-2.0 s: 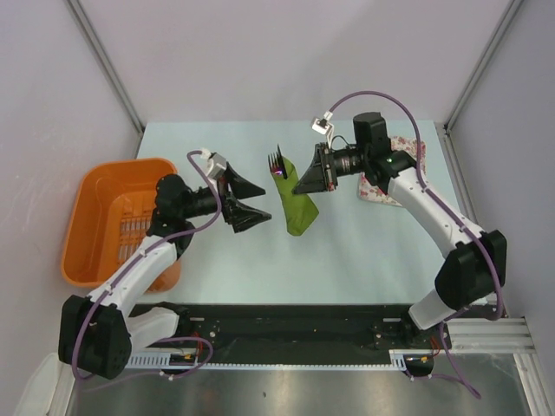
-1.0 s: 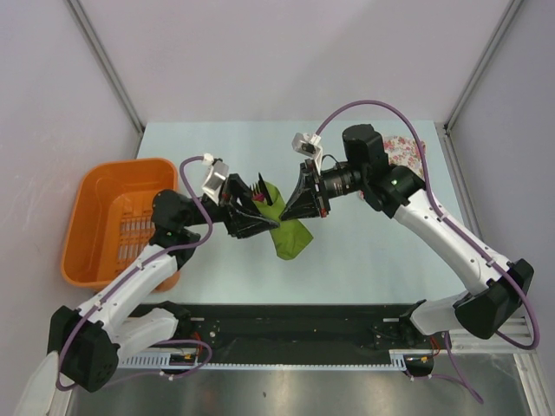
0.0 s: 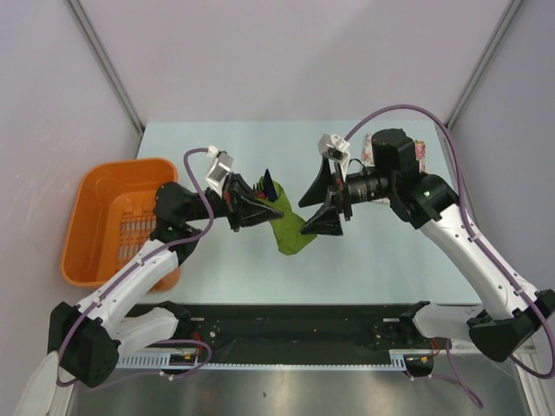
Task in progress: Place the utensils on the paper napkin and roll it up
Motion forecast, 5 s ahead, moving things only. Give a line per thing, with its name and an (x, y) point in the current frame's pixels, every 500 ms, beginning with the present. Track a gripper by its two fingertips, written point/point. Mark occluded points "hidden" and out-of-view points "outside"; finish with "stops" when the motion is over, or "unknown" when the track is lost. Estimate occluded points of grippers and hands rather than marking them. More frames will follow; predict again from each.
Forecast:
green napkin roll with utensils: (284, 217) (282, 213) (281, 213) (278, 201) (274, 182) (270, 175) (270, 174) (270, 173) (271, 174) (273, 175) (271, 169)
robot's left gripper: (283, 211)/(283, 211) (283, 209)/(283, 209) (283, 210)/(283, 210) (283, 203)/(283, 203) (270, 171)/(270, 171) (270, 169)/(270, 169) (273, 169)/(273, 169) (275, 169)/(275, 169) (277, 171)/(277, 171) (280, 174)/(280, 174) (272, 164)/(277, 174)
robot's right gripper: (300, 230)/(299, 205) (309, 228)/(309, 228) (303, 223)/(303, 223) (297, 214)/(298, 209) (309, 188)/(316, 180) (280, 194)/(289, 181) (277, 195)/(281, 185) (277, 196)/(279, 186) (277, 197)/(278, 188) (277, 196)/(277, 195) (275, 187)/(275, 187)

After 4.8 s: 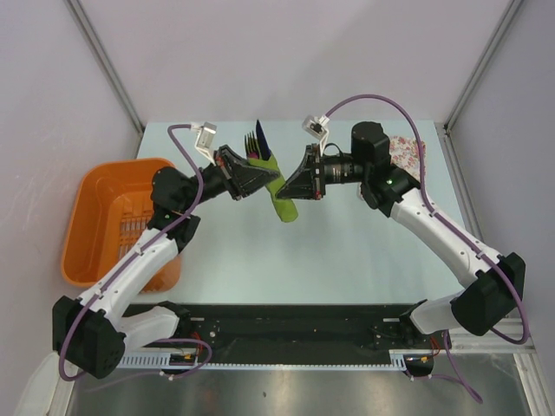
green napkin roll with utensils: (272, 174) (270, 160) (265, 159) (263, 159) (256, 164) (198, 164) (179, 182) (163, 201) (146, 220) (150, 217) (154, 214)
robot's left gripper: (278, 171)/(279, 172) (263, 158)/(270, 168) (267, 164)/(270, 170) (270, 168)/(270, 168) (263, 173)/(263, 173) (206, 173)/(206, 173) (139, 193)/(139, 193) (147, 225)/(147, 225) (150, 226)/(150, 226) (155, 220)/(155, 220) (158, 219)/(158, 219)
robot's right gripper: (276, 194)/(276, 194) (274, 180)/(274, 180) (270, 178)/(270, 178) (267, 180)/(267, 180) (266, 183)/(269, 176) (269, 180)/(277, 165) (267, 186)/(277, 174) (269, 190)/(280, 179) (285, 186)/(296, 178) (291, 182)/(301, 174) (292, 181)/(302, 173)

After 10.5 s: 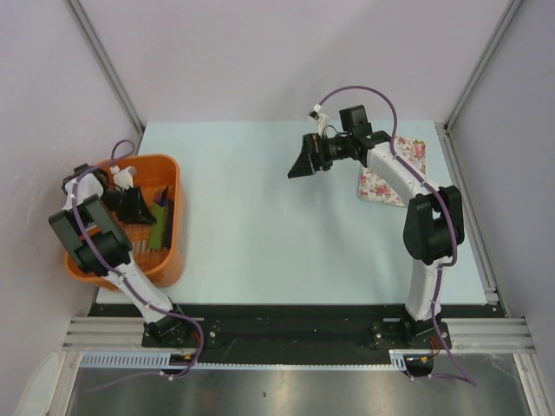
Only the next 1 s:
robot's left gripper: (152, 222)/(156, 221) (140, 198)/(153, 194) (165, 148)/(193, 153)
robot's right gripper: (289, 176)/(300, 172) (290, 175)/(301, 171) (335, 155)/(352, 150)

